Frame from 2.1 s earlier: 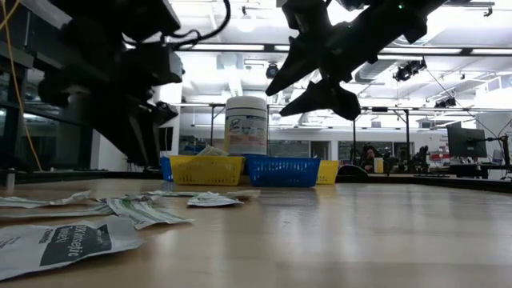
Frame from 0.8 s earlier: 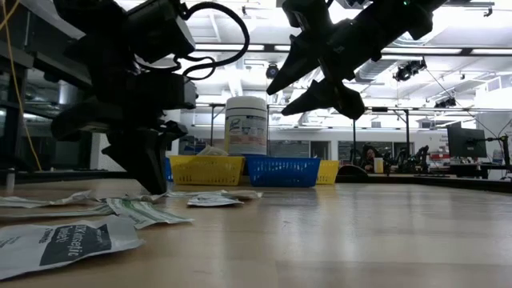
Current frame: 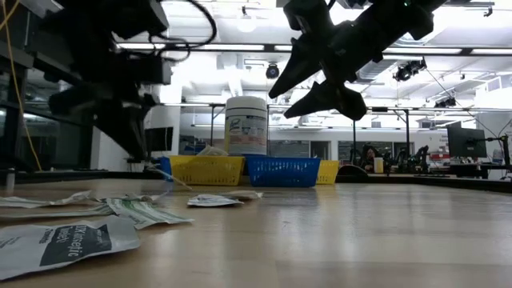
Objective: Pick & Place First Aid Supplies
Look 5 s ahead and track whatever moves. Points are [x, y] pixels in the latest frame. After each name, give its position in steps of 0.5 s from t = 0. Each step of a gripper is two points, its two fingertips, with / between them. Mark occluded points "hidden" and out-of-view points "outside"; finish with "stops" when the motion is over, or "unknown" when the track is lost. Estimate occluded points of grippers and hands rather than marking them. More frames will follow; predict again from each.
green and white wrapped bandage: [170, 177] [164, 188] [164, 188] [164, 188] [164, 188] [164, 188] [164, 188] [164, 188] [165, 188] stops
robot's left gripper: [141, 160]/[141, 160] [150, 122]/[150, 122] [152, 128]/[151, 129] [153, 171]/[144, 173] [147, 180]/[141, 180] [142, 182]/[149, 180] [138, 186]/[145, 184] [136, 187]/[143, 183] [128, 201]/[134, 204] [127, 204]/[132, 206] [129, 205]/[129, 205]
robot's right gripper: [271, 96]/[284, 114] [274, 101]/[288, 118] [274, 102]/[288, 118] [276, 104]/[290, 120] [277, 106]/[291, 121] [279, 108]/[293, 123] stops

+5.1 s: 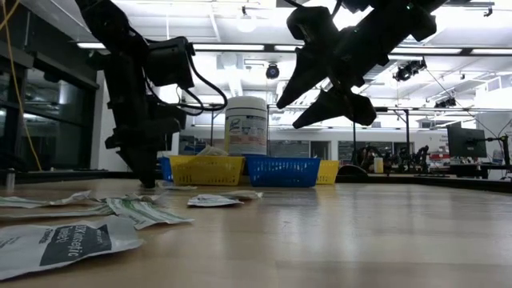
green and white wrapped bandage: [169, 186] [153, 183] [174, 158] [206, 121] [213, 125] [215, 140] [214, 154] stops
robot's left gripper: [129, 203]/[129, 203] [134, 179]/[134, 179] [158, 146]/[158, 146] [192, 110]/[192, 110] [204, 122]/[204, 122] [206, 139]/[206, 139] [200, 141]/[206, 140] [191, 129]/[199, 129] [174, 123]/[179, 123] [156, 119]/[160, 118] [123, 141]/[127, 137]

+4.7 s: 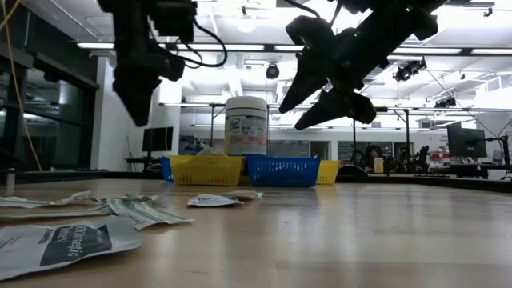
beige wrapped bandage: [242, 194] [242, 194] [242, 194] [242, 194] [241, 194] [242, 194] [245, 184] [246, 142] [247, 100] [246, 64] [242, 55]
robot's left gripper: [140, 125]/[144, 123] [120, 147]/[123, 141] [130, 146]/[132, 139] [128, 146]/[130, 139] [128, 146]/[130, 139] [128, 146]/[131, 139] [127, 146]/[130, 140] [138, 142]/[142, 134] [193, 106]/[195, 92] [226, 71]/[226, 54] [227, 71]/[228, 55]
robot's right gripper: [282, 112]/[296, 126] [282, 110]/[296, 126] [273, 130]/[283, 142] [255, 171]/[263, 175] [254, 177]/[260, 176] [251, 197]/[257, 195] [254, 200]/[255, 200] [243, 157]/[243, 157] [247, 86]/[247, 86] [260, 55]/[260, 55] [258, 39]/[258, 39]

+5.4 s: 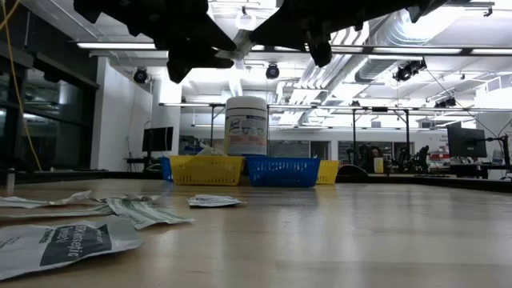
beige wrapped bandage: [238, 46] [241, 48] [242, 51] [225, 93] [212, 112] [205, 128] [212, 141] [209, 145] [207, 147] stops
robot's left gripper: [232, 63]/[233, 47] [233, 56]/[233, 56] [232, 59]/[232, 59] [216, 107]/[216, 107] [203, 110]/[203, 110] [202, 128]/[202, 128] [203, 142]/[203, 142] [201, 144]/[201, 145] [201, 140]/[198, 143] [205, 129]/[202, 132] [208, 131]/[206, 133]
robot's right gripper: [251, 38]/[251, 38] [251, 38]/[251, 38] [246, 20]/[251, 29] [255, 28]/[267, 44] [284, 42]/[295, 54] [289, 63]/[299, 72] [291, 69]/[300, 78] [292, 72]/[302, 80] [294, 74]/[303, 82] stops

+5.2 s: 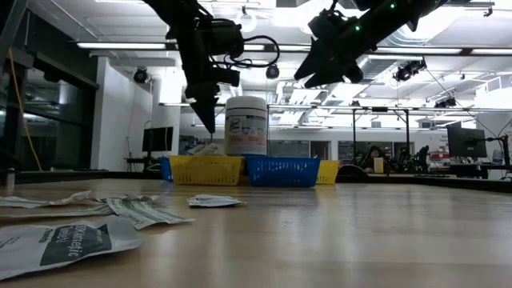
robot's left gripper: [212, 131]/[211, 133] [203, 139]/[210, 138] [203, 152]/[211, 151] [200, 172]/[207, 172] [202, 162]/[210, 161] [200, 139]/[207, 137] [170, 106]/[171, 101] [117, 108]/[114, 101] [85, 114]/[80, 106] [89, 110]/[84, 101] [89, 110]/[84, 101]
robot's right gripper: [296, 78]/[305, 85] [296, 78]/[305, 87] [296, 79]/[305, 87] [296, 79]/[305, 87] [296, 79]/[305, 87] [296, 78]/[305, 87] [298, 82]/[307, 92] [319, 96]/[329, 109] [305, 79]/[314, 99] [247, 103]/[253, 123] [224, 169]/[221, 163]

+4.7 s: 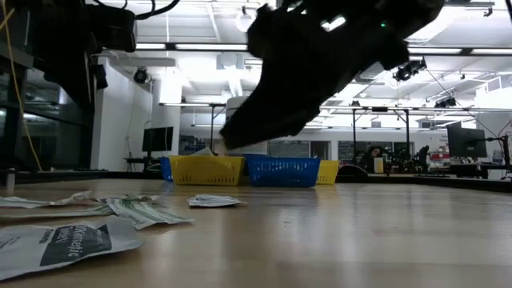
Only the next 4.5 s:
small white wipe packet: [215, 201] [215, 201] [215, 201] [215, 201] [224, 201] [233, 199] [246, 184] [258, 129] [277, 141] [285, 149]
robot's left gripper: [89, 110]/[84, 101] [89, 110]/[84, 101] [91, 110]/[87, 102] [91, 110]/[87, 102] [91, 110]/[87, 102] [91, 110]/[87, 102] [91, 110]/[87, 102] [94, 110]/[90, 102] [100, 108]/[97, 100] [104, 107]/[102, 98]
robot's right gripper: [224, 128]/[228, 140] [242, 184]/[230, 174] [245, 191]/[230, 178] [232, 210]/[220, 194] [256, 224]/[247, 216] [262, 226]/[259, 222] [256, 189]/[256, 189] [264, 130]/[264, 130] [286, 140]/[286, 140] [293, 148]/[293, 148]

